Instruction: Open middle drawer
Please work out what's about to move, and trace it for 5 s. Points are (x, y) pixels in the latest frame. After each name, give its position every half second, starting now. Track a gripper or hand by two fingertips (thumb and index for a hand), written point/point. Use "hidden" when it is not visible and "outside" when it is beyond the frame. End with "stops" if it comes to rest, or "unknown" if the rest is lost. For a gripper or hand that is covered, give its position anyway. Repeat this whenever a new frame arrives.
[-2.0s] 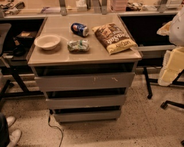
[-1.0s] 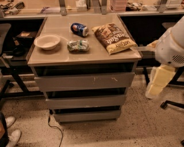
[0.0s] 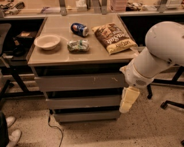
robot gripper: (120, 69)/(123, 111) (114, 85)/(116, 125) (105, 103)/(107, 139) (105, 104)/(105, 139) (106, 104)/(103, 134) (107, 102)/(103, 128) (108, 99)/(104, 123) (106, 97)/(102, 119) (104, 94)/(100, 115) (103, 96)/(99, 117) (101, 99)/(97, 120)
human hand: outside outside outside (1, 126)/(8, 118) (1, 121)/(12, 114) (3, 114)/(15, 106) (5, 107)/(17, 100) (6, 106)/(18, 99) (7, 106)/(19, 99) (4, 126)/(16, 120) outside

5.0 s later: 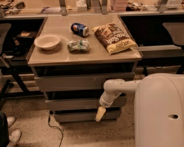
gray wooden drawer: (85, 93) (86, 95) (86, 99) (86, 101) (87, 104) (87, 105) (87, 105) (87, 109) (87, 109) (87, 111) (87, 114)
robot gripper: (101, 99)/(97, 120) (102, 100)/(98, 122) (102, 104)/(98, 125) (104, 108)/(100, 131) (103, 109)/(99, 131) (104, 111)/(100, 134) (105, 113)/(101, 136) (109, 116)/(105, 140) (109, 117)/(105, 141) (111, 119)/(107, 144) (117, 123)/(111, 146)

